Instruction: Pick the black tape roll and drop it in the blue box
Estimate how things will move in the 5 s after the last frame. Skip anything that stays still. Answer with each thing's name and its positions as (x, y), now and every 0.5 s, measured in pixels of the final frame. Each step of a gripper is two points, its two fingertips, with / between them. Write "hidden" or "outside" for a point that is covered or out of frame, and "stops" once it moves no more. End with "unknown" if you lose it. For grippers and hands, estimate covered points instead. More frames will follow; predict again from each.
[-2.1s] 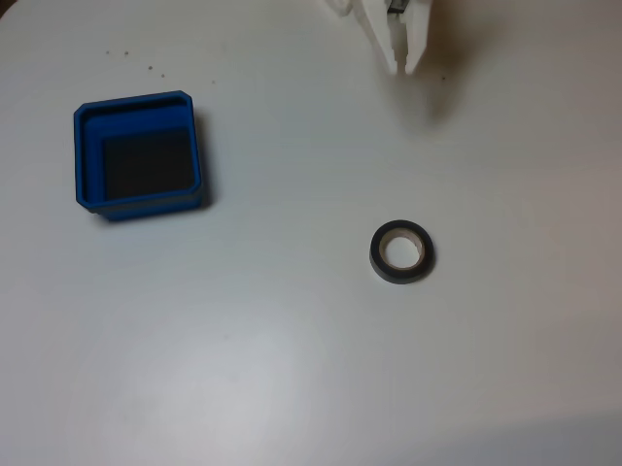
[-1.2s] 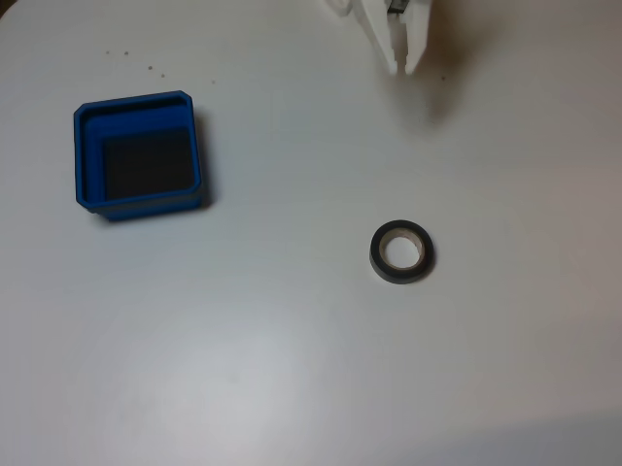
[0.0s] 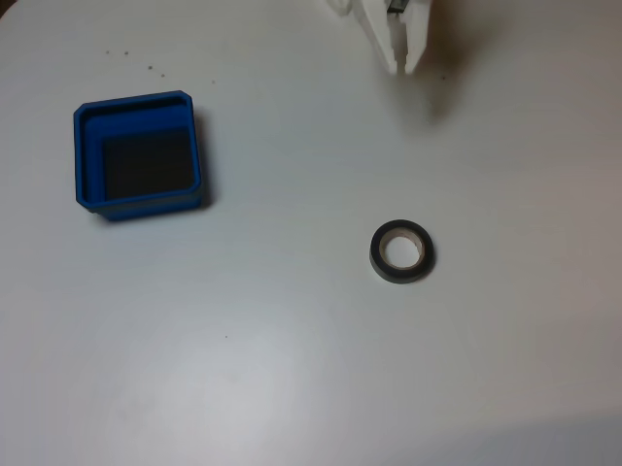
white robot gripper: (394, 74)/(408, 74) (391, 88)/(404, 87) (395, 93)/(409, 94) (401, 141)/(416, 141) (393, 194)/(408, 194) (376, 219)/(397, 219) (361, 226)/(388, 226) (361, 228)/(391, 228) (369, 233)/(400, 232) (377, 237)/(409, 234) (379, 244)/(410, 241)

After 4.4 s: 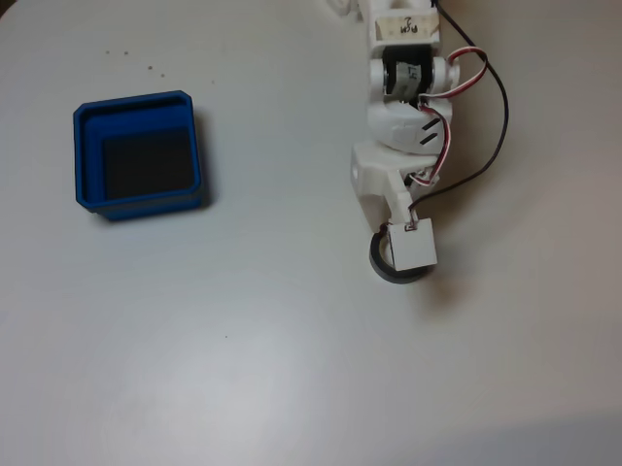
white robot gripper: (377, 235)/(408, 233) (379, 243)/(410, 240) (381, 251)/(412, 246) (381, 255)/(412, 250) (370, 256)/(401, 253) (368, 256)/(399, 253) (361, 256)/(393, 254) stops

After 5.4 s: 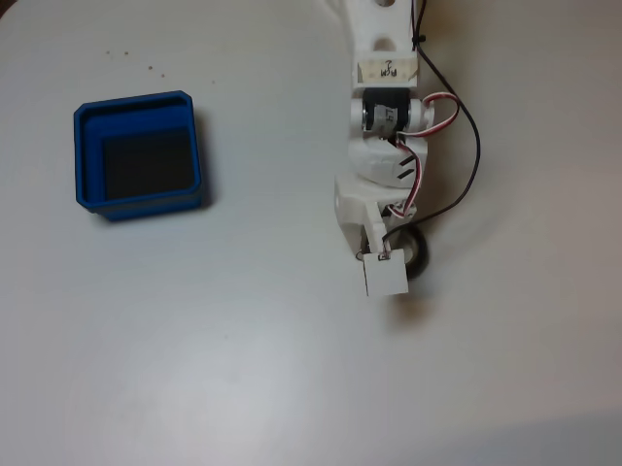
black tape roll: (396, 251) (393, 251) (390, 249) (386, 246) (366, 239) (256, 209) (161, 163) (121, 134) (120, 131) (127, 140) (141, 151)
white robot gripper: (358, 258)/(375, 256) (358, 258)/(373, 256) (356, 255)/(370, 252) (351, 251)/(366, 249) (328, 238)/(345, 238) (219, 199)/(236, 204) (127, 144)/(142, 154) (92, 113)/(106, 124) (90, 110)/(104, 122) (98, 119)/(112, 131) (113, 131)/(125, 142)

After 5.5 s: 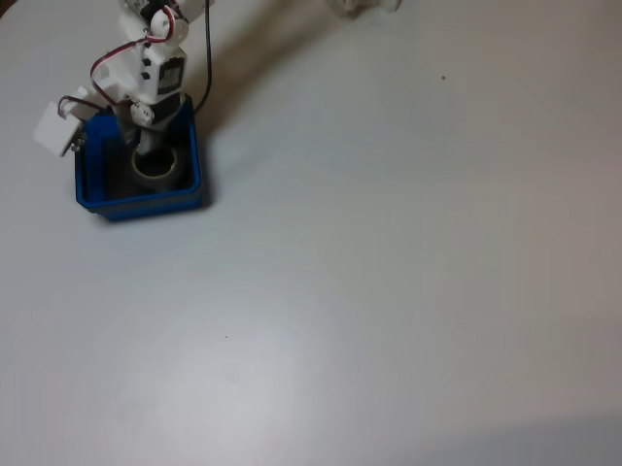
white robot gripper: (127, 143)/(139, 153) (131, 147)/(144, 157) (134, 148)/(152, 166) (110, 134)/(124, 145) (157, 149)/(174, 157) (303, 168)/(322, 170) (386, 149)/(404, 147) (397, 90)/(412, 89) (388, 50)/(403, 50) (383, 61)/(398, 61) (380, 76)/(395, 76)

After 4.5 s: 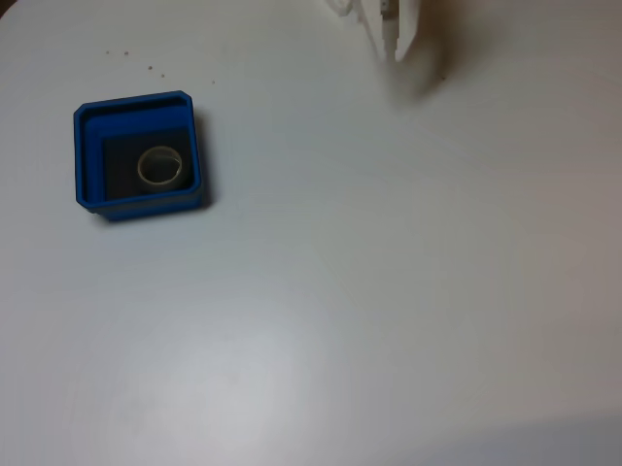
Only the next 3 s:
white robot gripper: (383, 61)/(398, 61) (380, 76)/(395, 76) (385, 84)/(400, 84) (390, 84)/(404, 84) (392, 78)/(406, 78) stops

